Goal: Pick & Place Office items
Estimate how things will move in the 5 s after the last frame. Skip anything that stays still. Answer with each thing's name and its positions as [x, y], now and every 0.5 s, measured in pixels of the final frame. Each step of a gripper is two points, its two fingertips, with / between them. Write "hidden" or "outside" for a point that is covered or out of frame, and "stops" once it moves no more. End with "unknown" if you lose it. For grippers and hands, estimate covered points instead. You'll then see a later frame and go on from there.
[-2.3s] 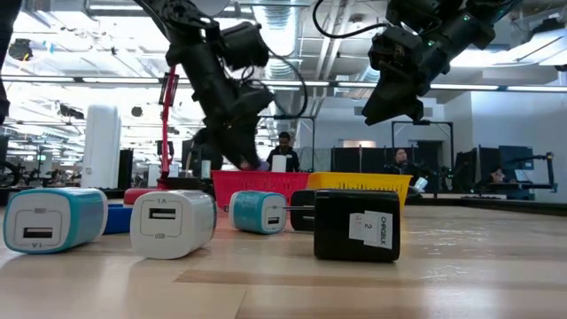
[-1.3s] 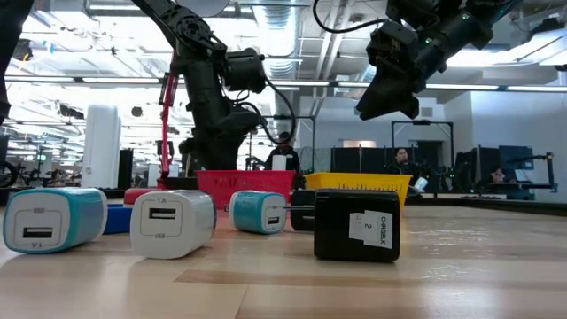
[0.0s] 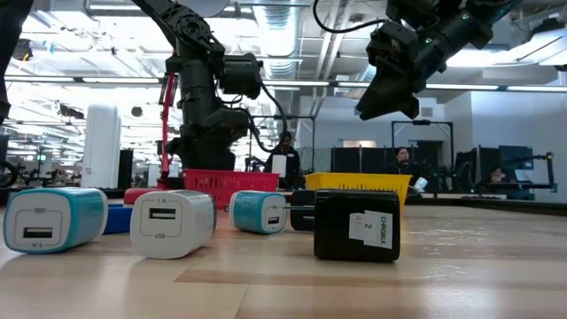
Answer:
robot's left gripper: [204, 188]/[213, 186] [209, 188]/[219, 184] [214, 196]/[224, 192] [217, 166]/[227, 160] [264, 118]/[271, 104] [265, 114]/[271, 83] [238, 134]/[232, 110] [201, 159]/[199, 149] [174, 216]/[173, 223] [176, 217]/[174, 221] [240, 127]/[247, 117]
robot's right gripper: [358, 111]/[360, 119] [358, 111]/[361, 119] [358, 112]/[361, 119] [359, 112]/[362, 120] [361, 105]/[363, 114] [368, 92]/[367, 113] [368, 94]/[366, 111] [365, 97]/[365, 112] [364, 96]/[364, 111] [363, 95]/[363, 110] [338, 73]/[355, 104]

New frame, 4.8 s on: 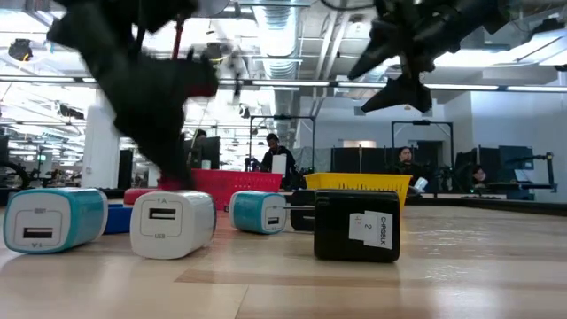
red eraser: [178, 183] [270, 80] [270, 87] [269, 88] [270, 88] [273, 89] [305, 92] [336, 132] [343, 162] [341, 172] [339, 181]
robot's left gripper: [197, 190]/[198, 187] [266, 90]/[277, 75] [266, 96]/[277, 83] [265, 96]/[277, 84] [266, 95]/[278, 82] [265, 94]/[281, 75] [240, 82]/[258, 60] [230, 66]/[247, 41] stops
robot's right gripper: [349, 81]/[362, 110] [321, 44]/[335, 77] [276, 62]/[294, 94] [263, 69]/[278, 95] [269, 80]/[272, 85] [270, 82]/[273, 87] [292, 72]/[295, 77] [331, 130]/[335, 133] [334, 152]/[338, 155] [328, 169]/[332, 170] [328, 176]/[332, 178]

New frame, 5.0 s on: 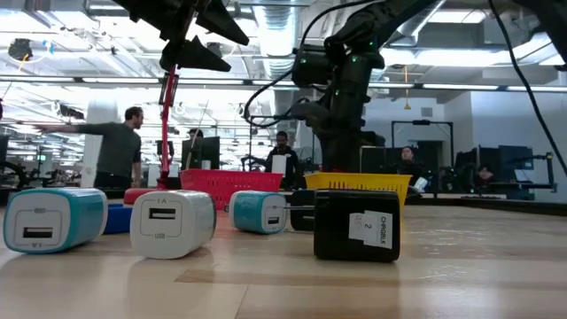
robot's left gripper: [230, 67]/[247, 43] [230, 68]/[247, 44] [230, 68]/[247, 44] [230, 68]/[247, 44] [230, 68]/[247, 44] [230, 68]/[247, 44] [230, 68]/[247, 44] [231, 67]/[247, 43] [231, 67]/[247, 42] [232, 65]/[249, 39] [233, 98]/[246, 75]
robot's right gripper: [328, 176]/[332, 178] [330, 189]/[335, 190] [329, 189]/[334, 190] [329, 189]/[334, 190] [327, 189]/[332, 190] [326, 189]/[335, 191] [328, 173]/[337, 176] [330, 108]/[335, 113] [372, 100]/[375, 105] [382, 83]/[385, 91] [372, 104]/[376, 111]

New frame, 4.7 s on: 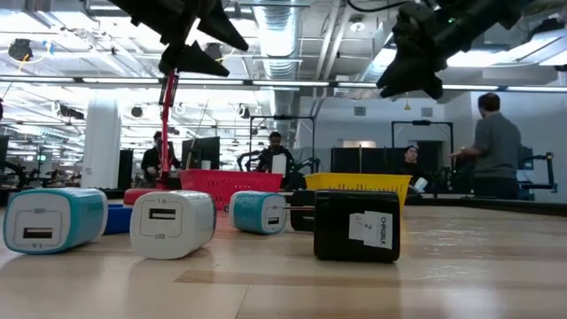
blue rectangular block: [124, 219] [124, 219] [124, 219] [124, 219] [124, 219] [125, 218] [134, 188] [217, 82] [261, 36] [263, 44] [268, 37]
robot's left gripper: [229, 74]/[247, 51] [222, 125]/[229, 103] [168, 169]/[118, 166] [153, 204]/[101, 205] [131, 224]/[63, 228] [138, 225]/[98, 230] [151, 206]/[128, 195] [228, 103]/[235, 75] [255, 62]/[265, 34] [261, 62]/[271, 35] [267, 53]/[276, 26]
robot's right gripper: [378, 88]/[381, 96] [369, 112]/[373, 119] [369, 116]/[373, 123] [369, 115]/[373, 122] [369, 115]/[373, 122] [369, 116]/[373, 122] [349, 80]/[349, 89] [343, 25]/[333, 44] [316, 29]/[302, 39] [290, 39]/[276, 44] [283, 34]/[272, 37]

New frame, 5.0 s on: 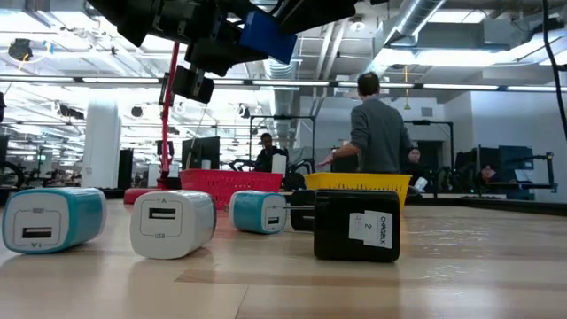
blue rectangular block: [268, 37] [271, 37] [283, 49] [319, 90] [356, 132] [356, 167] [358, 169] [358, 169] [358, 170] [362, 175] [363, 178]
robot's left gripper: [267, 53]/[276, 26] [269, 52]/[278, 23] [270, 57]/[280, 20] [272, 86]/[282, 40] [276, 87]/[291, 51] stops
robot's right gripper: [283, 34]/[272, 37] [284, 40]/[279, 41] [293, 47]/[289, 48] [355, 76]/[352, 79] [355, 129]/[359, 131] [353, 167]/[358, 168] [354, 168]/[359, 169] [355, 168]/[359, 169] [354, 169]/[359, 170] [353, 175]/[358, 176] [355, 175]/[360, 176]

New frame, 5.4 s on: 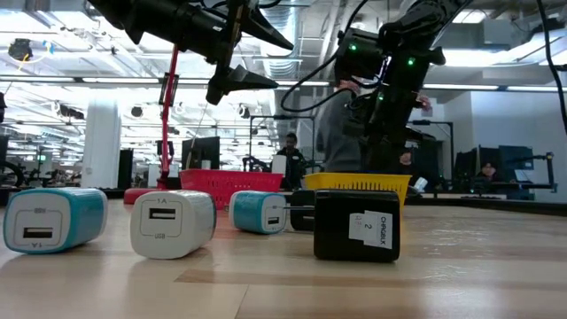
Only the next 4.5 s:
robot's left gripper: [278, 84]/[292, 49] [278, 84]/[292, 49] [278, 85]/[291, 50] [278, 85]/[291, 50] [274, 92]/[288, 61] [269, 101]/[283, 69] [196, 161]/[211, 145] [168, 177]/[187, 176] [155, 213]/[174, 218] [172, 199]/[179, 193]
robot's right gripper: [364, 178]/[369, 179] [367, 187]/[372, 187] [365, 188]/[370, 188] [361, 194]/[376, 194] [355, 128]/[372, 134] [408, 117]/[418, 119] [414, 116]/[424, 123] [400, 112]/[411, 120] [394, 129]/[404, 135] [375, 115]/[384, 123]

